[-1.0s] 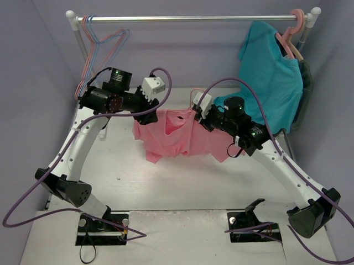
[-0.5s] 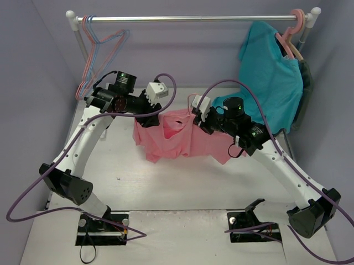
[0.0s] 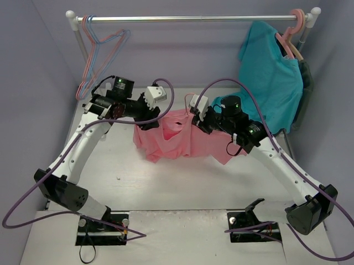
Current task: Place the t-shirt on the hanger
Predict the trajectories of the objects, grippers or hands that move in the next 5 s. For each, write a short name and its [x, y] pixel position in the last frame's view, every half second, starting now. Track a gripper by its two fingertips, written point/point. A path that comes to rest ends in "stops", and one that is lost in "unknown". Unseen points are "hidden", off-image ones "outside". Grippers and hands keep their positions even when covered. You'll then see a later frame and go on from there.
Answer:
pink t-shirt: [187, 137] [187, 137] [186, 136] [186, 137] [184, 137] [175, 135] [163, 115] [157, 94] [158, 98] [159, 95] [163, 99]
pink wire hanger: [185, 117] [185, 117] [185, 116] [184, 116] [183, 114] [180, 109] [171, 78] [164, 44] [164, 44] [159, 39] [166, 51]
robot's left gripper: [156, 119]/[160, 125] [153, 116]/[156, 123] [159, 120]/[160, 122] [162, 123]/[162, 126] [163, 125]/[163, 126] [157, 119]/[157, 120] [147, 88]/[148, 88] [142, 70]/[143, 71] [151, 61]/[152, 61] [153, 57]/[154, 58] [142, 60]/[157, 65]
robot's right gripper: [190, 121]/[191, 120] [190, 121]/[191, 120] [189, 121]/[190, 120] [189, 121]/[189, 120] [190, 119]/[191, 118] [199, 119]/[205, 109] [212, 110]/[226, 96] [216, 105]/[233, 92] [214, 111]/[229, 98] [215, 115]/[230, 102] [218, 121]/[235, 110]

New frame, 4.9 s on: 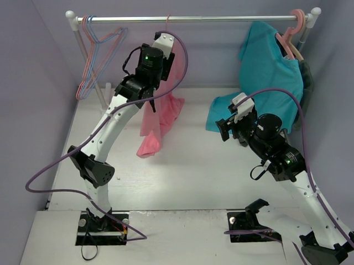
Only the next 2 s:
robot's left gripper: [149, 61]/[161, 65] [109, 82]/[130, 86] [95, 143]/[115, 146] stops
robot's right gripper: [217, 122]/[232, 110] [222, 124]/[244, 114] [238, 137]/[261, 133] stops

